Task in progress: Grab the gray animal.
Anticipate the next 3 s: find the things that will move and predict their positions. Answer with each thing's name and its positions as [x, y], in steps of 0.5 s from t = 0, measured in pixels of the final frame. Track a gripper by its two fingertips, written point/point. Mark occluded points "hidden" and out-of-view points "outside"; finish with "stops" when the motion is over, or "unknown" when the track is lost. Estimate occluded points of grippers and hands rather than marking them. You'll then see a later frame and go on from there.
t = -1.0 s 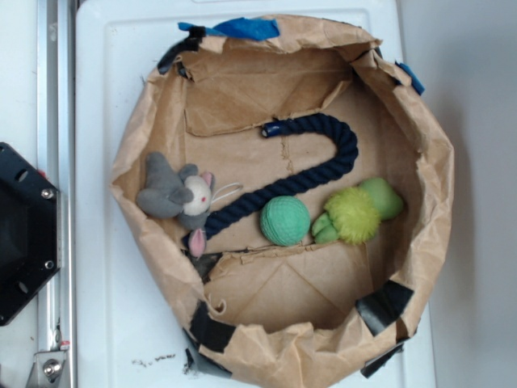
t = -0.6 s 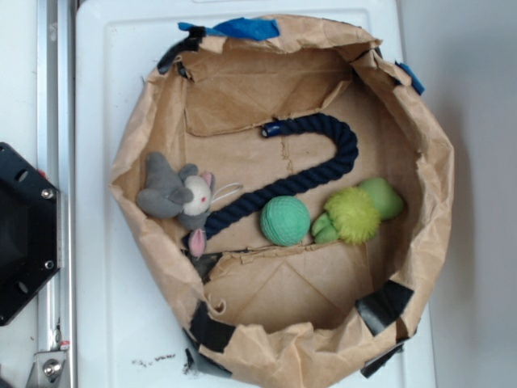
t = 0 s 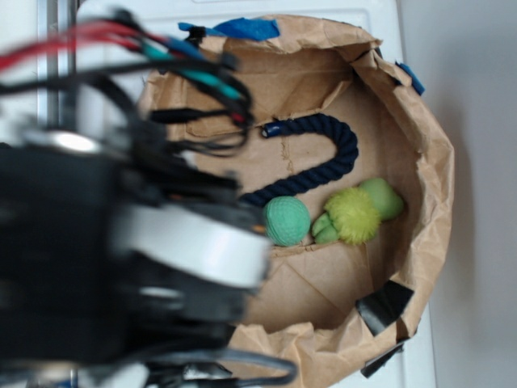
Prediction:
black robot gripper: [137, 190]/[137, 315] [219, 136]/[219, 239] [204, 131]/[204, 224] [198, 139]/[198, 220] [198, 156]/[198, 224] [198, 171]/[198, 225] [201, 176]/[201, 217]

